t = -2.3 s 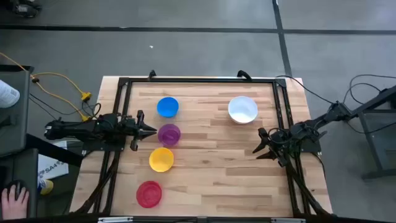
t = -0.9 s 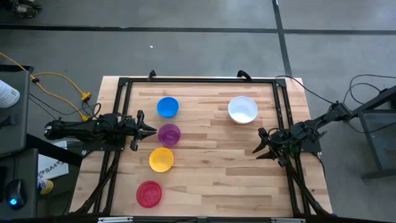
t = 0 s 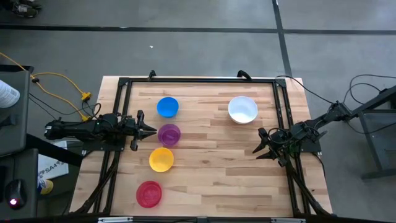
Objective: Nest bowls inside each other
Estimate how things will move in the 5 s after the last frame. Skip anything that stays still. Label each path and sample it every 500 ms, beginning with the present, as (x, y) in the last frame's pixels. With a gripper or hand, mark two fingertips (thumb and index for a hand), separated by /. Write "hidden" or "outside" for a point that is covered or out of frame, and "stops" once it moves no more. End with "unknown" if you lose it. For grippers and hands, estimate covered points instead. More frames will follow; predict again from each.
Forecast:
robot's left gripper: (158, 131)/(157, 134) (155, 124)/(155, 126) (154, 114)/(155, 116) (166, 109)/(167, 111) (161, 101)/(162, 102) (157, 102)/(158, 103) (160, 100)/(161, 101) (158, 99)/(160, 100) (157, 101)/(158, 102) stops

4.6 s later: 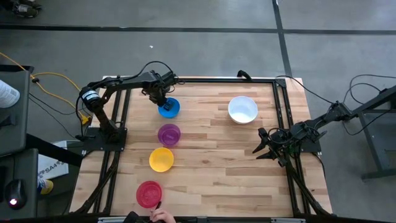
blue bowl: (169, 108) (170, 108) (168, 109) (171, 110) (182, 104) (188, 112) (197, 125) (203, 124) (212, 122) (212, 124) (213, 127)
hand on the left: (152, 219)/(154, 211) (152, 219)/(154, 211) (152, 220)/(155, 211) (167, 222)/(174, 217) outside outside outside outside outside outside outside
robot's left gripper: (159, 103)/(160, 104) (160, 102)/(161, 103) (161, 103)/(161, 103) (164, 102)/(164, 102) (176, 95)/(176, 95) (182, 103)/(182, 103) (191, 116)/(191, 116) (194, 115)/(194, 115) (209, 111)/(209, 111) (208, 114)/(208, 114) (210, 117)/(210, 117)
robot's right gripper: (256, 158)/(253, 153) (256, 158)/(253, 153) (256, 158)/(253, 153) (256, 158)/(253, 153) (256, 158)/(253, 153) (256, 158)/(253, 153) (256, 158)/(253, 153) (254, 148)/(252, 143) (243, 141)/(242, 135) (232, 142)/(230, 136) (225, 139)/(223, 134)

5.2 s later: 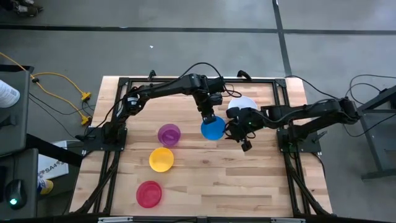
blue bowl: (213, 128) (214, 131) (214, 133) (213, 134) (213, 134) (213, 134) (213, 133) (217, 131) (223, 128) (230, 120) (241, 111)
robot's left gripper: (210, 117)/(210, 117) (212, 120)/(212, 120) (212, 122)/(212, 122) (211, 123)/(211, 123) (210, 123)/(210, 123) (211, 123)/(211, 123) (212, 123)/(212, 123) (214, 121)/(214, 123) (213, 115)/(213, 118) (206, 109)/(206, 112) (205, 107)/(205, 110)
robot's right gripper: (225, 138)/(223, 133) (225, 138)/(223, 133) (225, 140)/(223, 135) (225, 142)/(222, 137) (224, 144)/(221, 140) (225, 143)/(223, 139) (224, 142)/(224, 141) (225, 142)/(225, 142) (228, 142)/(228, 142) (234, 131)/(234, 131) (243, 122)/(243, 122)

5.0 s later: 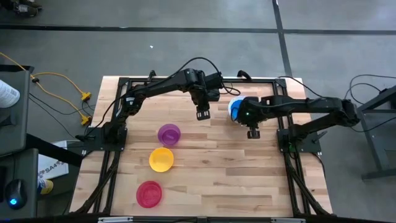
robot's left gripper: (205, 107)/(205, 110) (205, 107)/(205, 110) (205, 108)/(205, 111) (205, 108)/(206, 111) (205, 109)/(206, 112) (203, 110)/(203, 113) (198, 116)/(197, 119) (190, 124)/(190, 127) (172, 129)/(173, 132) (162, 123)/(164, 125) (160, 129)/(162, 131)
robot's right gripper: (243, 122)/(243, 122) (241, 117)/(241, 117) (243, 116)/(243, 116) (240, 120)/(240, 120) (241, 120)/(241, 117) (240, 117)/(241, 113) (240, 128)/(240, 123) (240, 141)/(239, 136) (235, 143)/(234, 138) (231, 146)/(231, 141) (231, 148)/(230, 143)

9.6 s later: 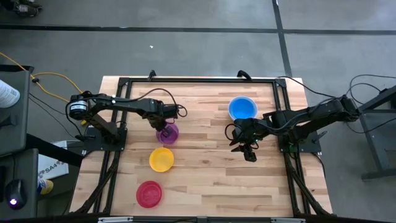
purple bowl: (167, 133) (174, 133) (181, 133) (187, 133) (191, 136) (194, 140) (197, 145) (199, 149) (200, 149) stops
robot's left gripper: (160, 126)/(160, 126) (160, 128)/(160, 128) (171, 122)/(171, 122) (180, 125)/(180, 125) (190, 128)/(190, 128) (190, 132)/(190, 132) (192, 135)/(192, 135) (194, 138)/(194, 138) (196, 138)/(196, 138) stops
robot's right gripper: (231, 151)/(230, 146) (231, 152)/(230, 146) (230, 152)/(229, 147) (220, 159)/(218, 154) (212, 154)/(210, 149) (211, 154)/(209, 149) (212, 155)/(209, 150) (211, 157)/(209, 152) (211, 157)/(208, 153) (210, 155)/(210, 155) (211, 158)/(211, 158)

